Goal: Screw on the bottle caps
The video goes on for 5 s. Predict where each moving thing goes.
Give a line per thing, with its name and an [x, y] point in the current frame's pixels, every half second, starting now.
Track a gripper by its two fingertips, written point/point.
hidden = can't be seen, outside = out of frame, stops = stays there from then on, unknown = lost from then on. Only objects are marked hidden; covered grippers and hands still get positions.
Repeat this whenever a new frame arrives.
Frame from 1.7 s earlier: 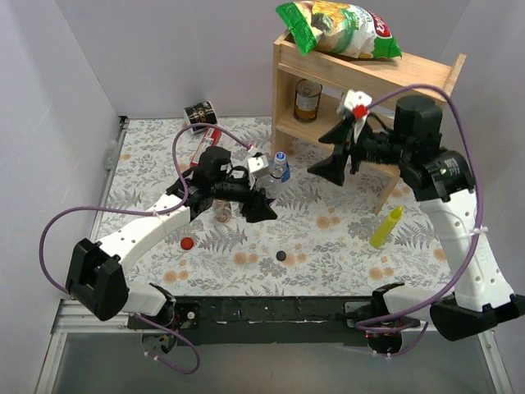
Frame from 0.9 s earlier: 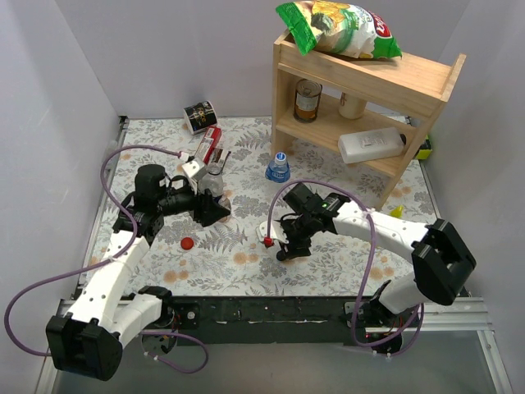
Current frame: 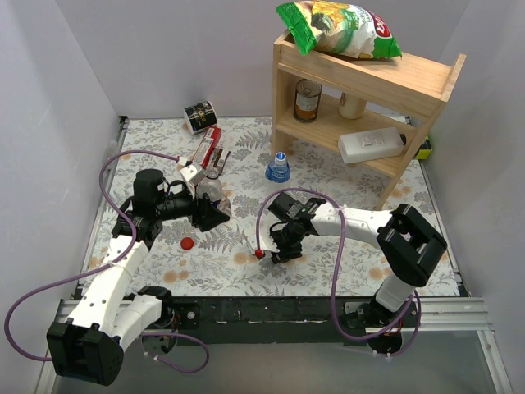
clear plastic bottle: [211, 193] [211, 193] [211, 193] [211, 193] [215, 200] [230, 223] [234, 228] stops
robot's left gripper: [220, 204]/[229, 216] [220, 203]/[229, 215] [220, 204]/[229, 216] [220, 204]/[230, 216] [223, 209]/[231, 222] [241, 232]/[241, 250] [246, 232]/[245, 250] [246, 231]/[246, 249] [246, 230]/[246, 248] [243, 225]/[247, 243] [243, 227]/[247, 244]
robot's right gripper: [283, 261]/[277, 250] [281, 260]/[276, 250] [282, 262]/[277, 253] [282, 262]/[277, 253] [285, 259]/[280, 251] [258, 207]/[255, 195] [246, 222]/[243, 212] [241, 220]/[238, 209] [240, 220]/[237, 209] [239, 216]/[237, 206] [239, 216]/[238, 206]

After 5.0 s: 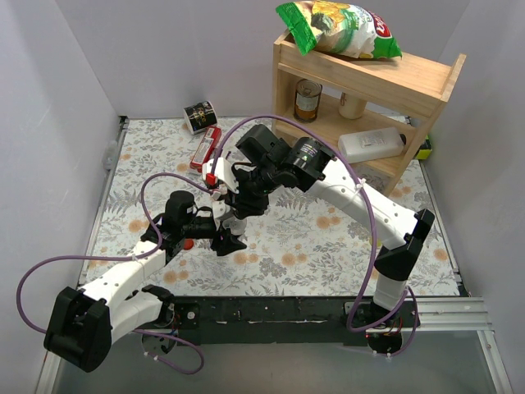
robot's left gripper: [243, 227]/[247, 245] [244, 229]/[247, 246] [244, 230]/[247, 247] [244, 232]/[247, 249] [242, 231]/[245, 249] [233, 222]/[239, 240] [231, 222]/[238, 239] [236, 233]/[242, 248] [239, 237]/[244, 251] [241, 234]/[245, 249] [243, 232]/[245, 250]
robot's right gripper: [239, 216]/[238, 205] [244, 220]/[244, 204] [244, 219]/[243, 199] [242, 219]/[240, 206] [242, 220]/[240, 210] [241, 219]/[240, 210] [239, 217]/[239, 208] [241, 214]/[240, 208] [241, 214]/[241, 210] [240, 212]/[240, 208] [254, 212]/[251, 197]

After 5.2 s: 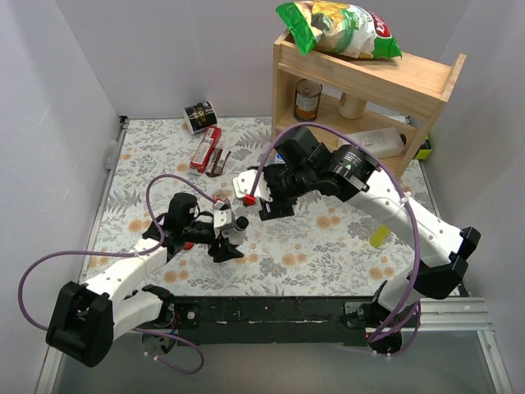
robot's right gripper: [263, 214]/[256, 189] [255, 231]/[243, 210] [251, 232]/[240, 216] [248, 230]/[240, 218] [247, 226]/[241, 217] [246, 223]/[241, 214] [242, 217]/[242, 209] [241, 217]/[242, 209] [240, 221]/[241, 195] [257, 230]/[244, 203] [251, 234]/[239, 219]

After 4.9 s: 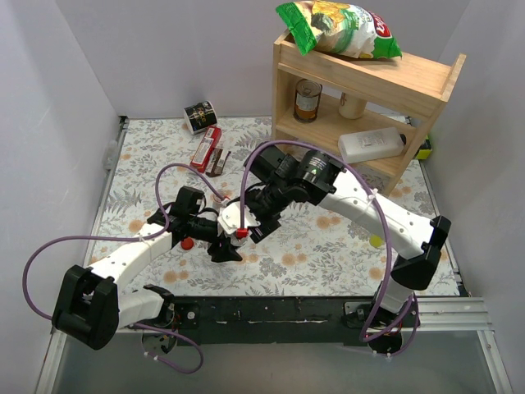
clear plastic bottle: [235, 234] [233, 229] [232, 225] [233, 221] [237, 225] [237, 224] [235, 219] [236, 212] [241, 224] [240, 228] [237, 220]
black bottle cap: hidden hidden hidden hidden hidden hidden hidden [249, 199] [253, 214] hidden hidden
robot's left gripper: [244, 241]/[243, 258] [244, 241]/[242, 258] [233, 228]/[238, 245] [234, 220]/[240, 237] [245, 228]/[246, 245] [245, 234]/[244, 251] [233, 224]/[240, 240] [236, 214]/[244, 231] [247, 227]/[248, 246] [247, 231]/[247, 249] [244, 223]/[247, 241]
robot's right gripper: [251, 235]/[238, 218] [248, 230]/[242, 222] [242, 218]/[240, 210] [246, 212]/[248, 193] [260, 225]/[250, 202] [252, 223]/[245, 211] [246, 211]/[247, 203] [256, 207]/[259, 185] [260, 229]/[250, 207] [254, 223]/[248, 212] [241, 226]/[241, 226]

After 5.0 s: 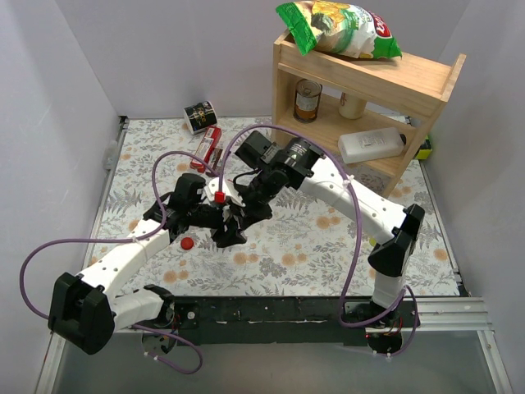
clear plastic bottle: [237, 220] [244, 223] [243, 229] [243, 229] [242, 229] [243, 228] [245, 227] [244, 232] [242, 234] [240, 225] [239, 217]
black bottle cap: hidden [258, 213] [257, 220] [257, 222] [256, 220] [258, 219] [259, 219] [259, 225] hidden hidden [253, 205]
robot's left gripper: [244, 223]/[247, 241] [246, 229]/[248, 247] [246, 235]/[246, 253] [247, 234]/[246, 253] [245, 234]/[245, 252] [234, 221]/[241, 238] [240, 228]/[244, 246] [246, 238]/[244, 256] [246, 239]/[244, 257] [243, 232]/[244, 250] [238, 221]/[244, 238]
robot's right gripper: [241, 227]/[241, 227] [243, 211]/[241, 202] [267, 224]/[258, 204] [264, 230]/[253, 211] [257, 224]/[252, 214] [251, 208]/[253, 202] [266, 195]/[268, 177] [271, 230]/[261, 208] [262, 233]/[253, 218] [253, 219]/[250, 210] [247, 203]/[248, 198]

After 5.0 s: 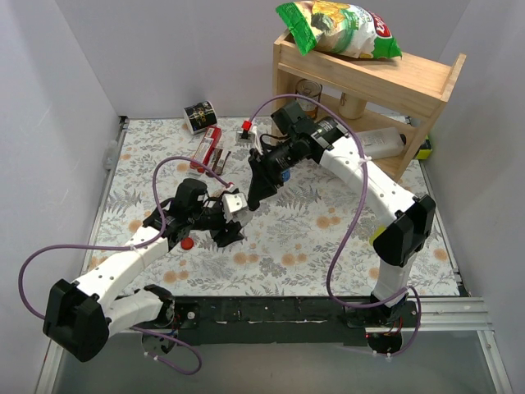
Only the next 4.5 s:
clear plastic bottle: [239, 217] [241, 227] [242, 234] [242, 233] [247, 225] [283, 224] [307, 215] [306, 211] [303, 213] [301, 212]
black bottle cap: [253, 205] [254, 218] [255, 227] [256, 227] hidden hidden hidden hidden hidden hidden
robot's left gripper: [238, 219]/[244, 237] [244, 233]/[244, 252] [245, 238]/[244, 257] [246, 238]/[244, 257] [244, 222]/[250, 249] [237, 216]/[245, 244] [236, 219]/[245, 246] [235, 221]/[244, 248] [234, 221]/[244, 247] [231, 217]/[243, 243]
robot's right gripper: [247, 202]/[248, 196] [270, 225]/[263, 204] [263, 232]/[254, 212] [256, 232]/[250, 221] [254, 218]/[253, 209] [302, 220]/[301, 210] [316, 212]/[317, 204] [313, 208]/[313, 200] [311, 210]/[311, 199] [305, 210]/[305, 198]

